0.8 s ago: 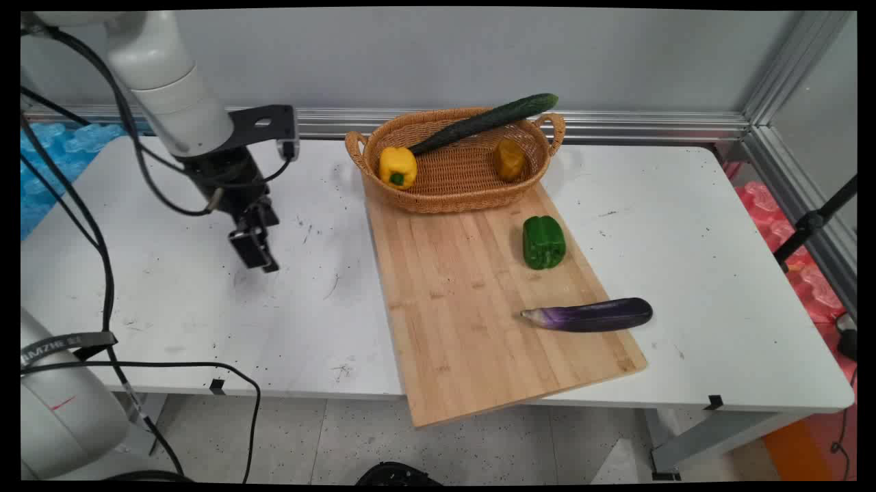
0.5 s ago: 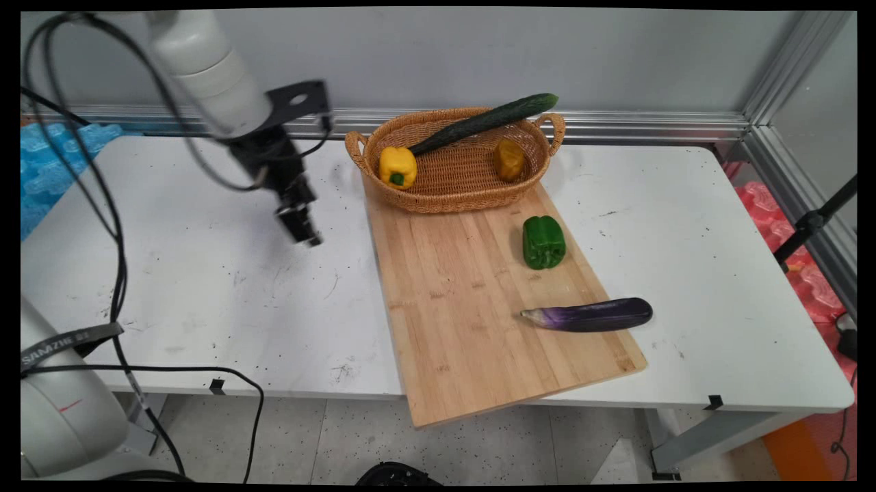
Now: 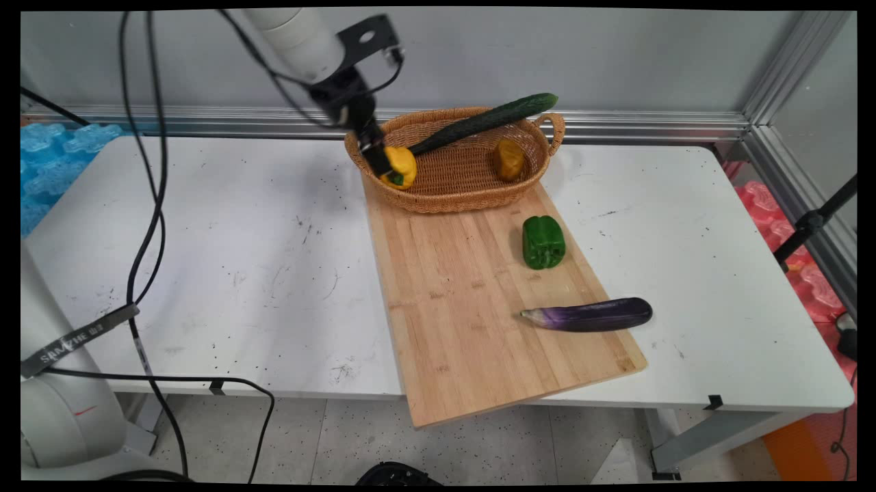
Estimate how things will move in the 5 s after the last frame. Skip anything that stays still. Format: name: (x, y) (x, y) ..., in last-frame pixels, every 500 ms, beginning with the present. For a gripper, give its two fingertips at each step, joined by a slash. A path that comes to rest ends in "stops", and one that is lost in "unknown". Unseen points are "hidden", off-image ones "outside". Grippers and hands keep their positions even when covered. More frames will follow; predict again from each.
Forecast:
green cucumber: (486, 120) (486, 120) (486, 120) (486, 120) (486, 120) (485, 120) (485, 119) (490, 118) (501, 112) (524, 93) (544, 98)
robot gripper: (382, 174)/(393, 174) (431, 140)/(439, 140) (450, 130)/(457, 128) (459, 137)/(466, 131) (464, 142)/(469, 135) (465, 143)/(468, 135) (466, 143)/(467, 133) (471, 140)/(472, 130) (481, 133)/(480, 122) (503, 115)/(501, 102) (521, 124)/(517, 109)

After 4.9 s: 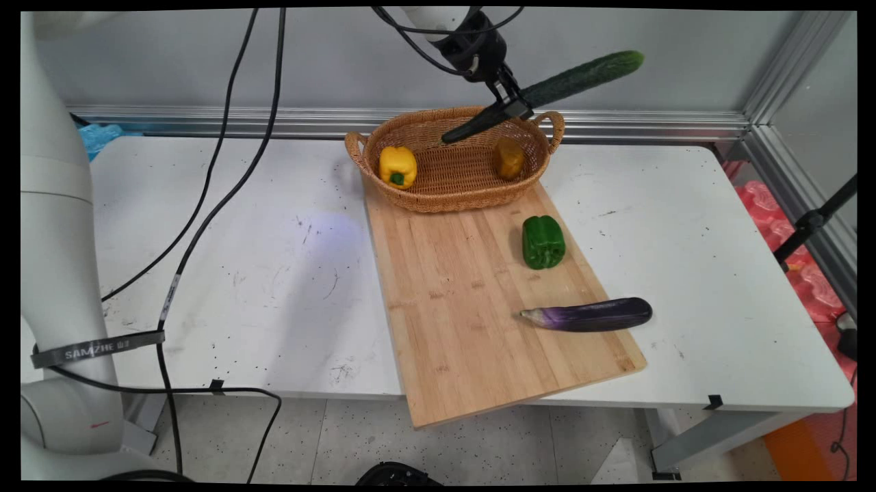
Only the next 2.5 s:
green cucumber: (545, 92) (536, 141) (528, 200) (522, 253) (521, 277) (519, 294)
robot gripper: (523, 118)/(519, 102) (511, 166)/(507, 150) (505, 223)/(500, 207) (500, 275)/(495, 258) (501, 297)/(500, 281) (498, 312)/(504, 298)

